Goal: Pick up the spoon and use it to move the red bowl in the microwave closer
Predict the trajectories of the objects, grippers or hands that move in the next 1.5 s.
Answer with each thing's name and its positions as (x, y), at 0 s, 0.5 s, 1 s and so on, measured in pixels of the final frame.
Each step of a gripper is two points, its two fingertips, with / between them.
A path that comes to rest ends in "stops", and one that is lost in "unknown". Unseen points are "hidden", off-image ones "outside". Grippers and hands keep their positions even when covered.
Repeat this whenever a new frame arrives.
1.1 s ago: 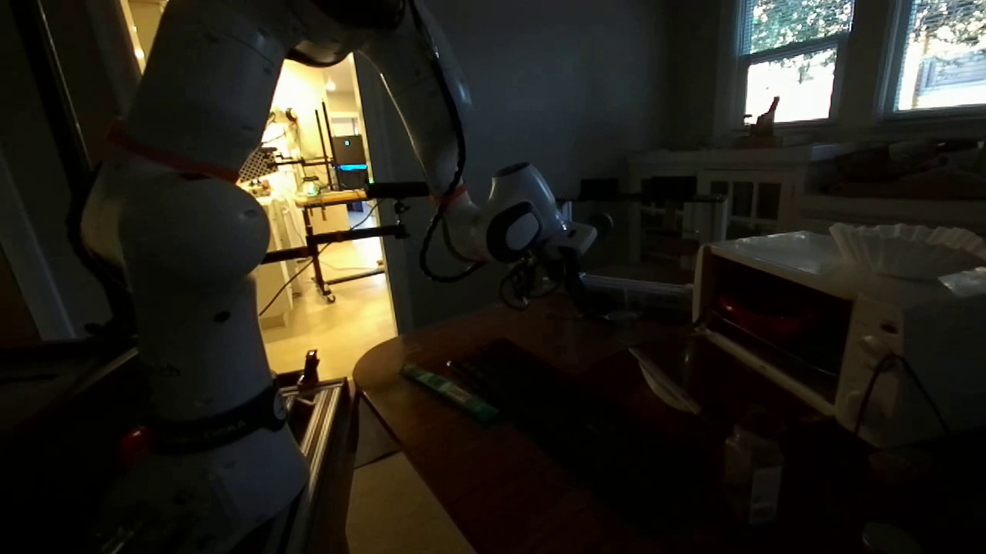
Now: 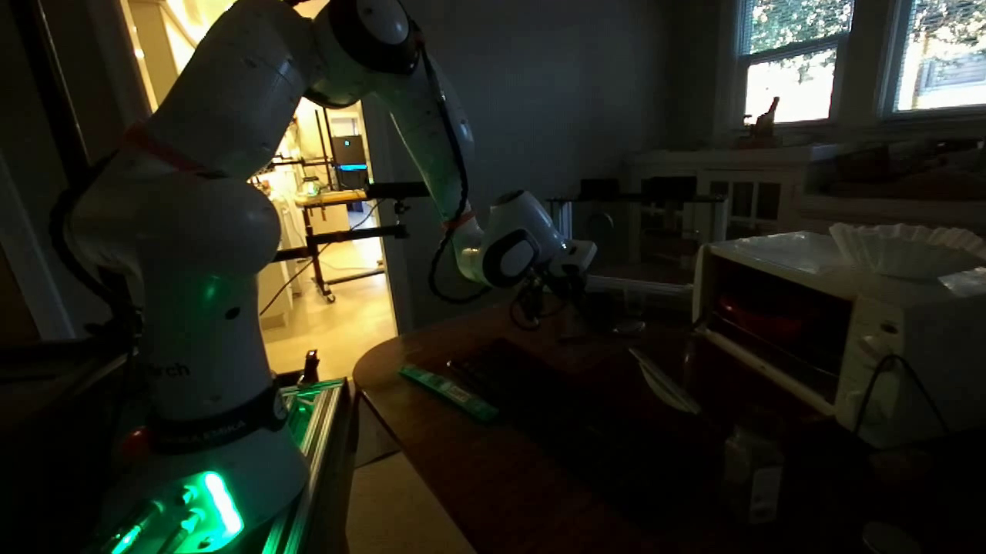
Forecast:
black robot gripper: (587, 337)/(572, 334) (603, 323)/(591, 319) (616, 300)/(607, 296) (619, 263)/(610, 260)

